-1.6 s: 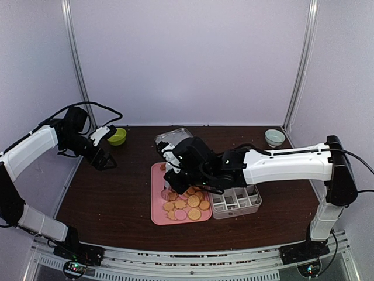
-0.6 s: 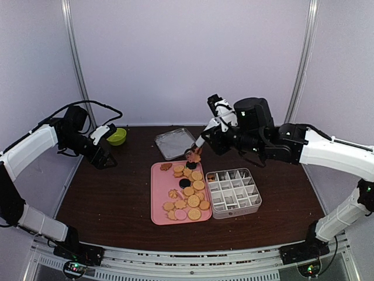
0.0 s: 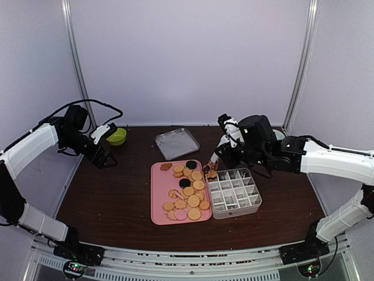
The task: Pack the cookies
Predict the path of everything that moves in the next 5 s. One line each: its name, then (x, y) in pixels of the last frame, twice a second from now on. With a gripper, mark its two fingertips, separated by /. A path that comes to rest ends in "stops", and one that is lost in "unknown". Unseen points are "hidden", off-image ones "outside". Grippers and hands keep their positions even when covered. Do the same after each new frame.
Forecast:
white-handled metal tongs: (219, 155) (225, 155) (230, 156) (231, 156) (231, 155) (232, 156) (234, 155) (235, 153) (235, 151) (235, 150) (211, 160)
tan flower-shaped cookie: (212, 174) (218, 175) (223, 175) (224, 176) (223, 176) (224, 177) (225, 176) (224, 177) stops
robot's left gripper: (106, 154)/(117, 164) (108, 154)/(118, 163) (108, 154)/(118, 164) (109, 159)/(118, 170) (111, 160)/(118, 171) (112, 160)/(118, 170) (112, 158)/(119, 168) (112, 157)/(119, 167) (113, 157)/(120, 167) (112, 156)/(119, 166) (109, 158)/(115, 168)
robot's right gripper: (217, 150)/(224, 147) (229, 148)/(236, 145) (229, 152)/(236, 149) (234, 152)/(241, 149) (230, 149)/(237, 147) (233, 150)/(240, 149) (235, 148)/(243, 146) (232, 149)/(240, 147) (232, 149)/(241, 147) (236, 141)/(243, 140) (211, 150)/(217, 148)

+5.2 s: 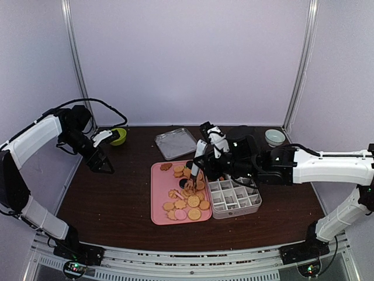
white-handled metal tongs: (196, 166) (181, 168) (178, 170) (178, 171) (204, 150) (240, 148) (241, 152) (240, 151) (239, 151) (240, 146) (242, 146)
round pink cookie: (181, 194) (181, 194) (181, 194) (181, 194) (199, 173) (234, 171) (237, 175) (236, 175) stops
robot's left gripper: (106, 161)/(113, 172) (104, 162)/(111, 174) (104, 163)/(111, 174) (104, 163)/(111, 174) (105, 163)/(112, 174) (107, 164)/(114, 174) (123, 172)/(129, 181) (143, 177)/(149, 186) (148, 179)/(154, 188) stops
robot's right gripper: (194, 160)/(200, 157) (176, 162)/(184, 156) (173, 165)/(181, 159) (175, 167)/(179, 164) (194, 144)/(199, 141) (241, 141)/(246, 139) (240, 144)/(245, 141) (237, 146)/(242, 144) (234, 143)/(240, 140) (239, 138)/(246, 136) (240, 137)/(246, 135)

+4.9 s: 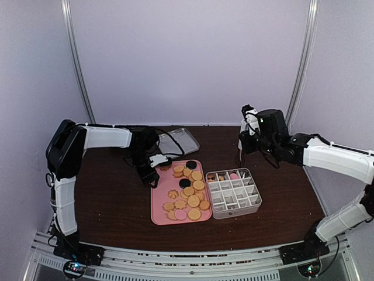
white-handled metal tongs: (241, 145) (244, 150) (250, 153) (231, 141) (212, 164) (196, 185) (195, 188) (193, 189) (195, 183) (207, 168) (232, 154)
pink tray: (181, 193) (178, 193) (173, 194) stops
round tan cookie: (205, 205) (202, 205) (197, 207) (196, 207) (196, 207) (196, 207) (196, 207) (195, 208) (195, 207) (202, 194) (224, 180)
round tan cookie: (168, 206) (166, 207) (161, 208) stops
tan swirl cookie: (173, 194) (171, 194) (165, 196) stops
robot's left gripper: (148, 178)/(154, 187) (146, 178)/(152, 188) (141, 178)/(147, 189) (127, 158)/(135, 172) (114, 162)/(123, 176) (109, 165)/(119, 179) stops
robot's right gripper: (240, 136)/(247, 134) (242, 144)/(248, 142) (248, 148)/(254, 147) (230, 135)/(237, 132) (192, 176)/(199, 170) (192, 182)/(200, 175) (192, 185)/(200, 178) (190, 185)/(196, 180) (190, 181)/(196, 176) (199, 165)/(205, 162) (249, 128)/(255, 126)

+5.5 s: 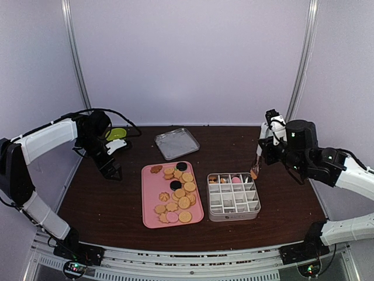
white-handled metal tongs: (260, 150) (258, 149) (256, 150) (254, 151) (242, 147) (192, 163) (150, 177) (144, 183) (146, 188) (149, 190) (176, 165)
round tan cookie: (254, 174) (253, 174) (251, 175) (249, 178) (247, 180) hidden hidden hidden hidden hidden hidden
robot's left gripper: (111, 166)/(121, 179) (111, 166)/(121, 179) (111, 166)/(121, 179) (111, 166)/(121, 179) (111, 166)/(121, 179) (107, 167)/(117, 179) (105, 166)/(116, 179) stops
robot's right gripper: (260, 141)/(266, 139) (256, 140)/(262, 138) (256, 140)/(262, 138) (253, 143)/(260, 141) (251, 140)/(259, 137) (190, 156)/(198, 150) (141, 176)/(147, 168) (136, 186)/(142, 178) (140, 190)/(145, 182) (144, 187)/(148, 181) (164, 153)/(170, 148)

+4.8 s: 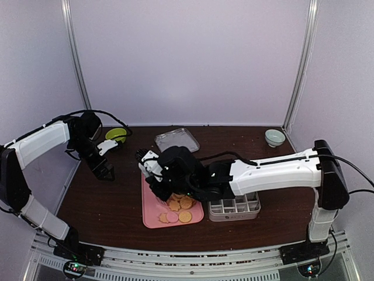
white-handled metal tongs: (153, 182) (203, 144) (215, 159) (217, 160) (218, 160) (218, 161) (216, 157) (164, 168) (151, 174) (154, 171) (157, 174)
round tan cookie: hidden (200, 167) (214, 181) (214, 182) (215, 183) (215, 188) (214, 190) hidden hidden hidden hidden
robot's right gripper: (148, 179)/(153, 173) (201, 137)/(207, 134) (214, 152)/(220, 149) (216, 152)/(222, 150) (217, 153)/(222, 150) (217, 154)/(224, 151) (215, 151)/(222, 147) (161, 162)/(167, 156) (148, 168)/(155, 161) (150, 165)/(158, 159) (152, 170)/(159, 164)

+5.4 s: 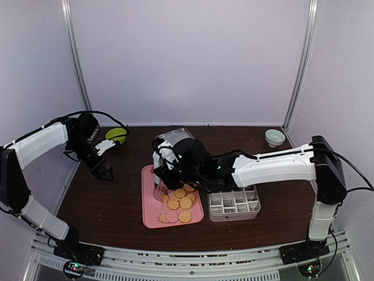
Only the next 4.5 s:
white-handled metal tongs: (158, 177) (159, 177) (161, 178) (164, 178) (165, 169) (182, 153) (224, 155) (232, 162) (233, 164) (233, 166)
tan swirl cookie: (165, 198) (165, 198) (165, 198) (166, 197) (166, 189) (179, 173) (218, 176) (224, 183) (225, 186) (226, 188)
robot's right gripper: (156, 171)/(163, 165) (157, 171)/(165, 165) (158, 173)/(166, 166) (162, 176)/(169, 170) (161, 171)/(167, 166) (178, 146)/(184, 142) (225, 151)/(232, 148) (233, 158)/(240, 155) (233, 160)/(240, 156) (233, 162)/(241, 158)

